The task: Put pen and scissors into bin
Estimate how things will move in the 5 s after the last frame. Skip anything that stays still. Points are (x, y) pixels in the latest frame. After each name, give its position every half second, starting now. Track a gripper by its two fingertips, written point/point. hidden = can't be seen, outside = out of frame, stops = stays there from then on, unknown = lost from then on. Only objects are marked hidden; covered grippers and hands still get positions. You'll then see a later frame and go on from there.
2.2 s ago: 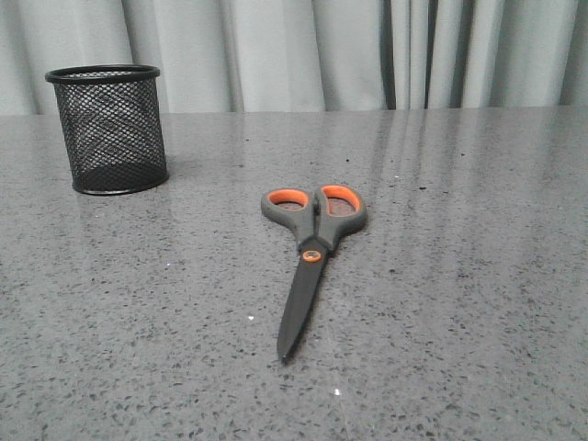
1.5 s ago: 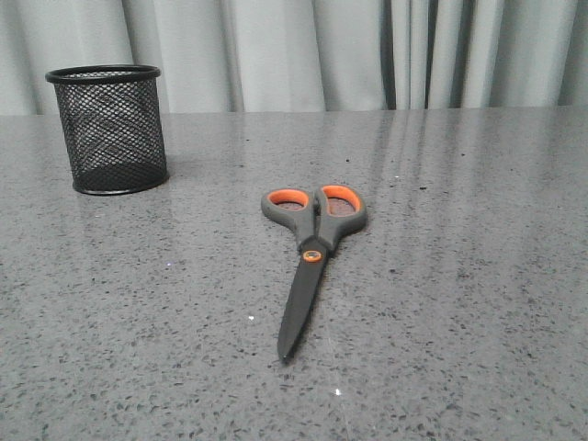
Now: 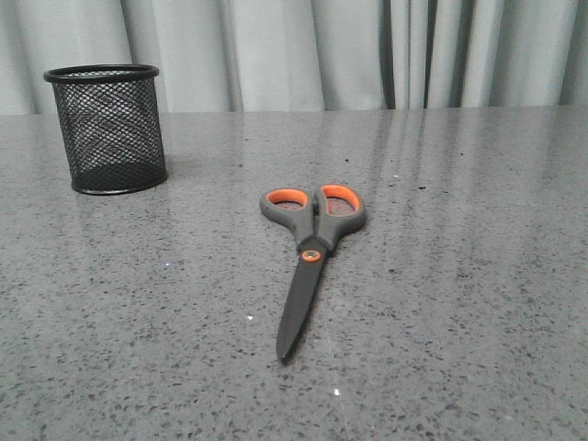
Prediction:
pink pen: hidden hidden hidden hidden hidden hidden (110, 50) (108, 84) (106, 112) stops
robot's left gripper: outside outside outside outside outside outside (126, 31)/(133, 29) (139, 33)/(161, 26) outside stops
robot's right gripper: outside outside outside outside outside outside outside outside outside (315, 64)/(346, 64) (260, 178)/(336, 169)

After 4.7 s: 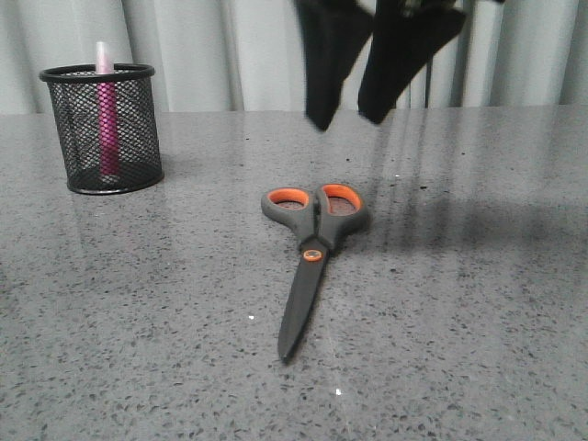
pink pen: (106, 112) (106, 112) (106, 112) (106, 112) (106, 112) (106, 112) (109, 112) (111, 111) (115, 110) stops
grey and orange scissors: (311, 248) (311, 248) (311, 248) (314, 242) (206, 0) (79, 0) (87, 47) (92, 76) (89, 76) stops
robot's right gripper: (298, 134)/(353, 128) (268, 220)/(344, 211) (259, 252)/(334, 247) (300, 242)/(330, 238) outside outside (53, 22)/(77, 24) (60, 56)/(85, 56) (41, 31)/(101, 35) outside outside

